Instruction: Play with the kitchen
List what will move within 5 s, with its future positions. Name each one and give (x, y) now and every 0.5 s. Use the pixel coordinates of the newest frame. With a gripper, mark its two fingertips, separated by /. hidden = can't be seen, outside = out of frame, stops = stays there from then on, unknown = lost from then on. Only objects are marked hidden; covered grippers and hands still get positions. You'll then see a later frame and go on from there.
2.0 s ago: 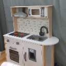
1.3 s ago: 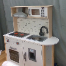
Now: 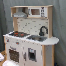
white robot gripper: (0, 51)/(5, 55) (1, 50)/(5, 56) (2, 50)/(6, 57) (4, 50)/(7, 58) (5, 50)/(8, 57) (6, 49)/(8, 56) (8, 49)/(9, 56) (9, 48)/(10, 55) (10, 47)/(11, 54) (11, 47)/(11, 54) (14, 47)/(13, 55)

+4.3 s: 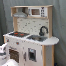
white toy oven door with window: (14, 57) (14, 57) (14, 57) (14, 57) (14, 57) (14, 57) (13, 57) (12, 58) (10, 58) (9, 59) (7, 59)
white robot gripper: (10, 47)/(11, 54) (13, 47)/(12, 55) (14, 47)/(14, 55) (15, 47)/(14, 54) (16, 46)/(15, 54) (15, 48)/(14, 51) (13, 49)/(13, 50) (12, 50)/(12, 51) (10, 50)/(10, 51) (8, 51)/(8, 52) (6, 51)/(6, 53)

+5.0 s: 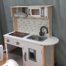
white toy oven door with window: (7, 59) (6, 59) stops
white robot gripper: (6, 51)/(6, 53) (4, 52)/(4, 53) (4, 51)/(4, 54) (3, 50)/(3, 55) (0, 49)/(0, 55) outside outside outside outside outside (0, 36)/(0, 44)

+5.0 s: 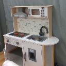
white robot gripper: (0, 36)/(0, 44) (2, 36)/(3, 44) (5, 38)/(6, 45) (8, 39)/(9, 46) (10, 41)/(11, 47) (12, 42)/(13, 49) (14, 44)/(14, 50) (14, 45)/(14, 51) (14, 47)/(14, 52) (14, 48)/(14, 53) (15, 49)/(14, 54)

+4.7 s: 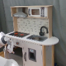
white toy oven door with window: (5, 59) (5, 59) (5, 59) (5, 59) hidden hidden hidden hidden (2, 58) stops
white robot gripper: (14, 48)/(14, 53) (15, 49)/(15, 54) (15, 49)/(15, 55) (15, 50)/(15, 55) (14, 51)/(14, 56) (13, 51)/(13, 57) (10, 51)/(11, 57) (7, 51)/(8, 57) (3, 51)/(4, 57) (4, 51)/(5, 56) (4, 50)/(5, 55)

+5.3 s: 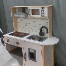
white robot gripper: (5, 49)/(6, 55) (6, 48)/(7, 53) (7, 47)/(8, 51) (8, 45)/(8, 49) (7, 43)/(9, 47) (7, 41)/(9, 45) (6, 40)/(8, 44) (6, 39)/(7, 44) (6, 39)/(7, 43) (7, 39)/(9, 43) (8, 40)/(10, 43)

